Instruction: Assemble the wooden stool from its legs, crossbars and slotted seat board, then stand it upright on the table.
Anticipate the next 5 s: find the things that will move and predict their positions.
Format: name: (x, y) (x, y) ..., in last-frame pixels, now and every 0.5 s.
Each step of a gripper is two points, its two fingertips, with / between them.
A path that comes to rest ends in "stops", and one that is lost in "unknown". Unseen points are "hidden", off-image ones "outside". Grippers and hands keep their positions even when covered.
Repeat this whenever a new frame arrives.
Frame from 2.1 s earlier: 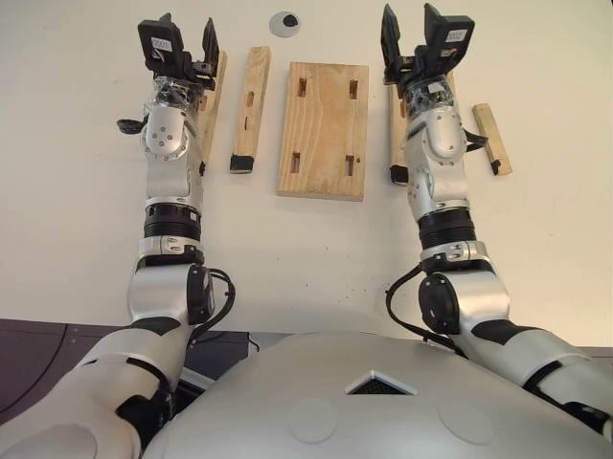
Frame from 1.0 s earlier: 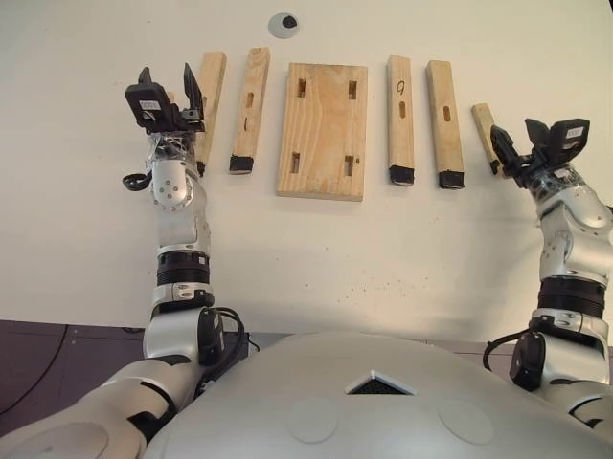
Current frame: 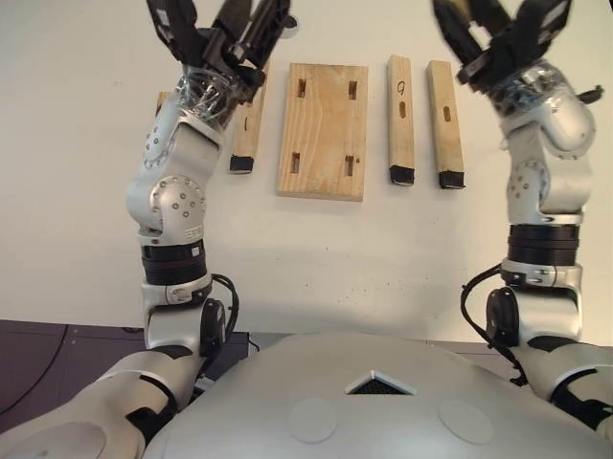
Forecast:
short wooden crossbar with black tip: (457, 3) (364, 14) (334, 25) (267, 41) (160, 69) (167, 68) (165, 56) (176, 65) (188, 73) (193, 78) (188, 77)
left gripper: (244, 0)/(284, 0) (284, 0)/(308, 0) (285, 0)/(300, 0) (227, 16)/(240, 13) (134, 44)/(147, 35) (140, 44)/(154, 35) (138, 33)/(152, 24) (152, 42)/(167, 34) (165, 50)/(181, 44) (176, 76)/(195, 72) (182, 128)/(208, 127)
right gripper: (433, 0)/(466, 0) (354, 31)/(378, 4) (333, 50)/(354, 21) (339, 62)/(363, 33) (353, 81)/(381, 52) (351, 84)/(378, 54) (351, 86)/(377, 56) (350, 89)/(376, 60) (349, 92)/(374, 63) stops

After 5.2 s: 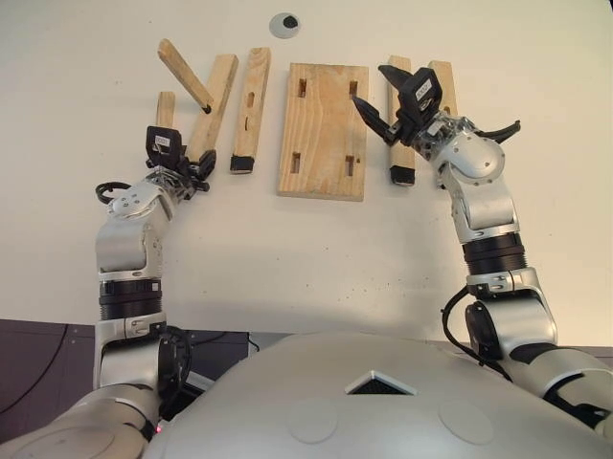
short wooden crossbar with black tip: (186, 77) hidden hidden hidden (314, 5) (314, 46) (321, 89) (316, 130) (332, 139) (328, 150) (327, 155)
wooden leg with black tip: (213, 115) (230, 16) (306, 15) (320, 19) (354, 40) (376, 67) (390, 91) (388, 125) (404, 137) (401, 142) (399, 143)
slotted wooden seat board: (325, 130) (325, 130) (325, 130) (325, 130) (325, 130) (325, 130) (325, 130) (321, 143) (321, 139) (322, 145) (323, 148)
left gripper: (185, 149)/(213, 149) (212, 44)/(242, 37) (275, 71)/(297, 68) (286, 82)/(305, 79) (249, 102)/(261, 96) (219, 90)/(230, 83) (209, 82)/(221, 76) (205, 87)/(217, 80) (204, 98)/(216, 91) (207, 98)/(219, 91) (201, 87)/(213, 80)
right gripper: (351, 96)/(378, 66) (374, 19)/(401, 8) (338, 3)/(358, 1) (334, 2)/(350, 0) (354, 22)/(369, 8) (362, 70)/(371, 46) (368, 113)/(374, 83) (363, 155)/(366, 122) (379, 164)/(381, 132) (390, 133)/(406, 98) (392, 147)/(414, 127)

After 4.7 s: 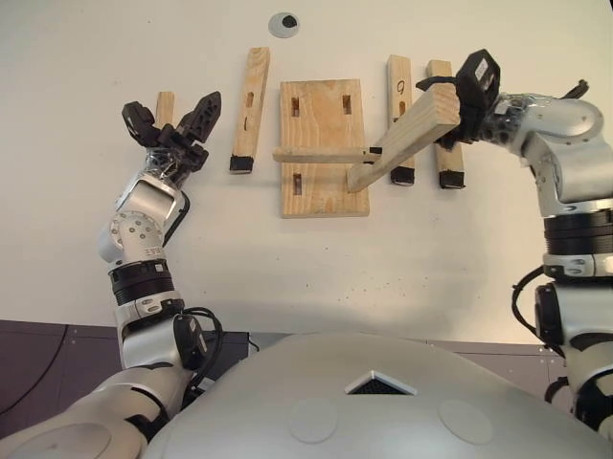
short wooden crossbar with black tip: (327, 155) (327, 155) (327, 155) (327, 155) (326, 160) (326, 160) (326, 160) (328, 157) (332, 150) (337, 143) (341, 144)
wooden leg with black tip: (399, 143) (399, 143) (399, 143) (399, 143) (399, 152) (399, 152) (399, 152) (401, 149) (406, 141) (410, 133) (414, 131)
wooden leg marked 9: (401, 120) (396, 120) (422, 33) (335, 2) hidden (265, 14) (229, 91) (235, 116) (247, 118) (260, 121) (274, 128)
left gripper: (208, 98)/(219, 91) (196, 79)/(209, 73) (165, 0)/(206, 0) (254, 0)/(285, 0) (230, 0)/(263, 0) (220, 0)/(257, 0) (234, 78)/(253, 105) (246, 106)/(261, 138) (258, 113)/(273, 145) (271, 119)/(286, 152) (281, 117)/(292, 163)
right gripper: (395, 120)/(416, 85) (391, 164)/(413, 155) (412, 71)/(444, 63) (336, 27)/(362, 0) (349, 8)/(378, 0) (372, 21)/(391, 0) (415, 6)/(439, 0) (410, 18)/(435, 3) (409, 30)/(433, 10) (408, 43)/(431, 17) (409, 50)/(432, 23)

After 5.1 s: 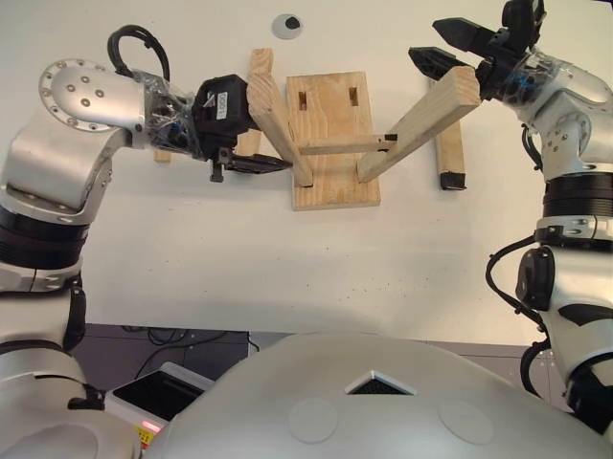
short wooden crossbar with black tip: (342, 144) (339, 145) (337, 145) (344, 141) (351, 138) (352, 138) (351, 139) (351, 140) (355, 141) (359, 142) (371, 148)
wooden leg with black tip: (415, 131) (411, 131) (409, 131) (416, 125) (422, 119) (422, 118) (420, 120) (420, 121) (424, 123) (429, 126) (444, 134)
slotted wooden seat board: (331, 141) (330, 141) (329, 141) (333, 139) (336, 138) (336, 138) (337, 138) (337, 139) (339, 139) (341, 139) (352, 143)
wooden leg marked 9: (277, 129) (273, 132) (271, 132) (280, 129) (288, 126) (290, 128) (289, 131) (289, 133) (294, 132) (298, 131) (312, 135)
left gripper: (284, 116)/(293, 165) (276, 199)/(283, 209) (278, 160)/(284, 186) (280, 141)/(291, 182) (282, 121)/(299, 178) (290, 118)/(305, 171) (298, 120)/(309, 164) (307, 121)/(314, 158) (312, 122)/(316, 159) (317, 124)/(318, 160) (330, 129)/(329, 165)
right gripper: (409, 51)/(432, 24) (404, 63)/(427, 36) (427, 158)/(448, 113) (411, 152)/(426, 115) (395, 146)/(403, 116) (390, 146)/(397, 118) (388, 147)/(396, 119) (386, 152)/(395, 123) (384, 171)/(395, 138) (381, 190)/(395, 153) (434, 81)/(456, 50)

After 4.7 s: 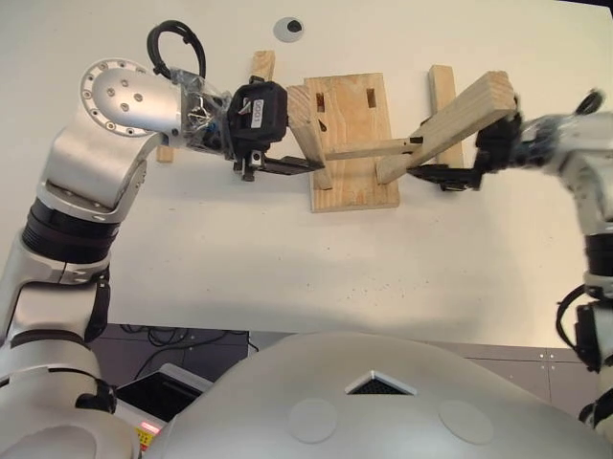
short wooden crossbar with black tip: (368, 148) (374, 148) (374, 149) (374, 149) (375, 147) (378, 142) (384, 138) (385, 136) (398, 124) (422, 105) (405, 102)
wooden leg with black tip: (440, 134) (446, 135) (446, 137) (446, 136) (447, 133) (449, 124) (455, 117) (455, 114) (448, 94) (438, 62) (399, 61)
slotted wooden seat board: (350, 142) (354, 143) (354, 143) (354, 143) (353, 143) (354, 140) (355, 136) (354, 135) (350, 141) (343, 150) (336, 163)
wooden leg marked 9: (308, 135) (315, 135) (315, 135) (317, 134) (320, 133) (324, 130) (328, 128) (327, 127) (364, 134) (426, 146) (428, 129)
left gripper: (327, 129)/(326, 165) (332, 129)/(331, 165) (332, 129)/(331, 165) (333, 129)/(334, 164) (334, 128)/(336, 163) (336, 125)/(338, 161) (319, 140)/(320, 179) (281, 97)/(299, 139) (285, 75)/(313, 119) (320, 99)/(344, 144) (304, 108)/(321, 155)
right gripper: (406, 170)/(420, 124) (452, 21)/(479, 0) (352, 167)/(336, 105) (350, 163)/(341, 123) (349, 158)/(345, 138) (348, 161)/(344, 136) (420, 68)/(418, 54) (481, 90)/(489, 72) (466, 156)/(478, 121) (427, 166)/(436, 124) (407, 184)/(419, 145)

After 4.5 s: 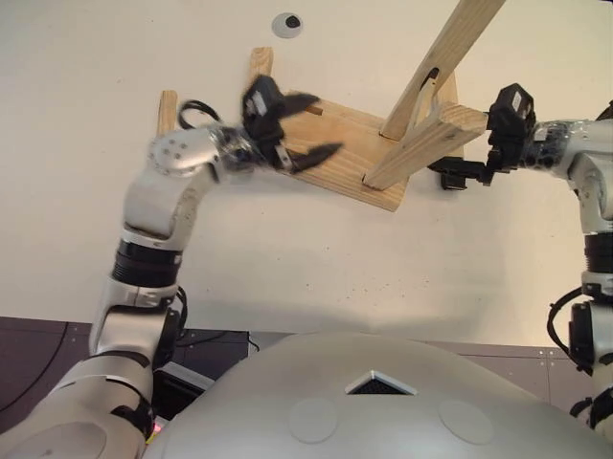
short wooden crossbar with black tip: (422, 105) (405, 102) (387, 99) (369, 97) (363, 77) (356, 57) stops
wooden leg with black tip: (438, 62) (399, 61) (360, 59) (322, 57) (312, 53) (303, 48) stops
slotted wooden seat board: (343, 150) (336, 163) (329, 176) (322, 189) (334, 178) (347, 166) stops
wooden leg marked 9: (426, 146) (428, 129) (429, 113) (431, 96) (420, 71) (409, 46) stops
short plain wooden crossbar: (164, 127) (164, 127) (164, 127) (164, 127) (164, 127) (164, 127) (153, 96) (143, 65) hidden hidden hidden
left gripper: (320, 99)/(344, 144) (304, 108)/(321, 155) (289, 118)/(297, 165) (273, 127)/(274, 175) (185, 103)/(212, 135) (98, 79)/(150, 95) (114, 87)/(152, 93) (130, 94)/(153, 91) (244, 0)/(273, 0) (244, 0)/(302, 0) (206, 0)/(273, 0)
right gripper: (427, 166)/(436, 124) (407, 184)/(419, 145) (387, 201)/(401, 166) (367, 219)/(384, 187) (383, 176)/(407, 146) (398, 133)/(430, 104) (403, 109)/(431, 68) (408, 86)/(432, 32) outside outside outside

